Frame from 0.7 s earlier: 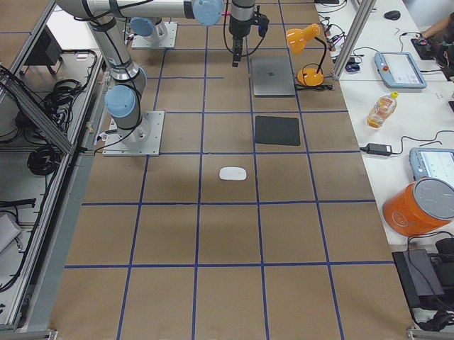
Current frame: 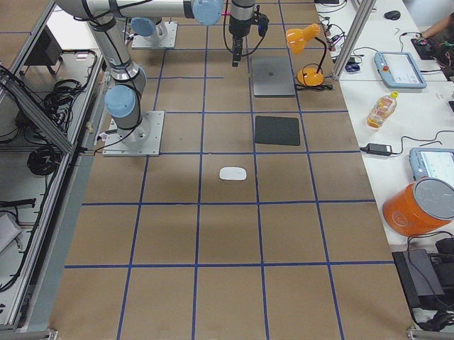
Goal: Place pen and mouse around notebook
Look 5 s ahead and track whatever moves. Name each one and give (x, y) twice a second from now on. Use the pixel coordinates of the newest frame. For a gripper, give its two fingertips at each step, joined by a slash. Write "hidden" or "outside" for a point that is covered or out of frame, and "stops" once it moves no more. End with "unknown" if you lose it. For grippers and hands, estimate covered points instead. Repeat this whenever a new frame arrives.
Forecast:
pink pen: (226, 13) hidden hidden (226, 13) (226, 13) (226, 14) (230, 25) (232, 40) (231, 57) (229, 70) (228, 75)
right gripper: (235, 67)/(236, 62) (241, 88)/(242, 83) (248, 111)/(249, 105) (249, 138)/(250, 132) (243, 166)/(244, 160) (242, 180)/(242, 173) (241, 182)/(241, 173) (239, 183)/(240, 173) (238, 183)/(239, 172) (236, 182)/(237, 169) (236, 180)/(236, 168)
left gripper: outside outside outside (231, 13)/(231, 9) (229, 15)/(229, 11) (228, 17)/(228, 13) (232, 25)/(234, 25) (233, 38)/(237, 40) (231, 55)/(234, 56) (228, 66)/(232, 67) (226, 70)/(236, 71)

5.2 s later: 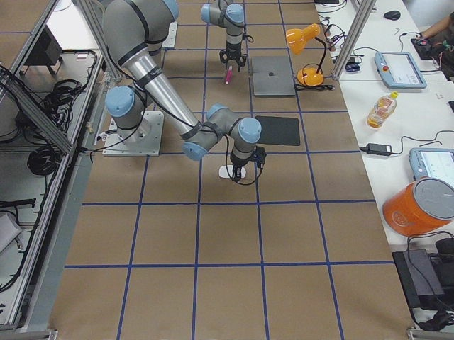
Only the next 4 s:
white computer mouse: (233, 172) (248, 157) (264, 142) (276, 128) (281, 121) (281, 123) stops
right gripper: (236, 180)/(236, 167) (251, 165)/(252, 153) (267, 149)/(268, 138) (278, 135)/(279, 124) (282, 128)/(283, 117) (282, 130)/(283, 119) (282, 132)/(283, 120) (273, 113)/(274, 102) (263, 92)/(264, 85)
left gripper: (226, 69)/(239, 71) (233, 45)/(241, 45) (241, 21)/(243, 19) outside outside outside outside outside outside

